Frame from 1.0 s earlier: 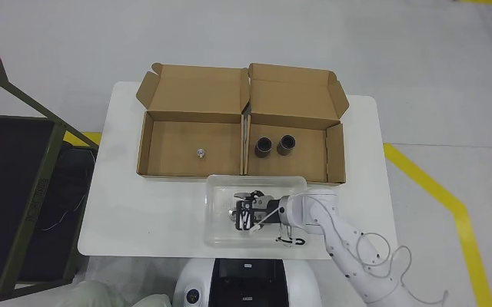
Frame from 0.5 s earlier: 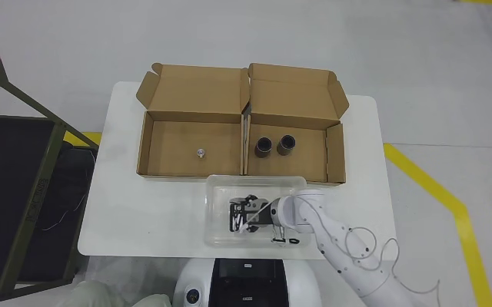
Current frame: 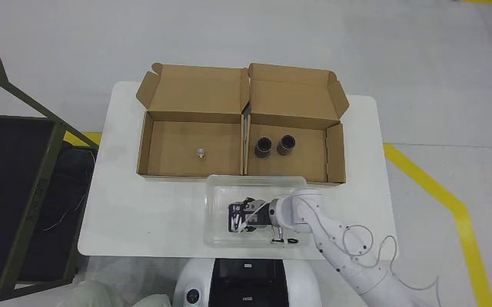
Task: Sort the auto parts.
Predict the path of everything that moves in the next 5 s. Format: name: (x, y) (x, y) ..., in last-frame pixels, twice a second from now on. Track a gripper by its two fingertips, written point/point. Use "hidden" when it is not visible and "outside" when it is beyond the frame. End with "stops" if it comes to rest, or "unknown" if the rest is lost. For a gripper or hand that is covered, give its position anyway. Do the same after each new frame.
large silver metal cylinder: hidden (231, 210) (229, 197) (242, 162) (259, 134) (243, 137) hidden hidden hidden hidden hidden
robot's right gripper: (231, 224)/(231, 207) (228, 217)/(229, 205) (225, 204)/(227, 190) (237, 169)/(243, 154) (255, 141)/(263, 126) (242, 143)/(250, 127) (219, 141)/(227, 129) (209, 144)/(216, 134) (213, 141)/(219, 133) (214, 145)/(219, 137) (212, 151)/(221, 139)

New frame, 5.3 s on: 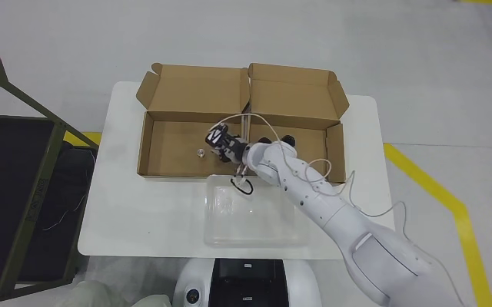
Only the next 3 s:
robot's right gripper: (211, 152)/(223, 136) (205, 144)/(223, 121) (224, 148)/(246, 120) (267, 158)/(297, 126) (309, 169)/(349, 137) (337, 177)/(383, 149) (345, 181)/(394, 154)

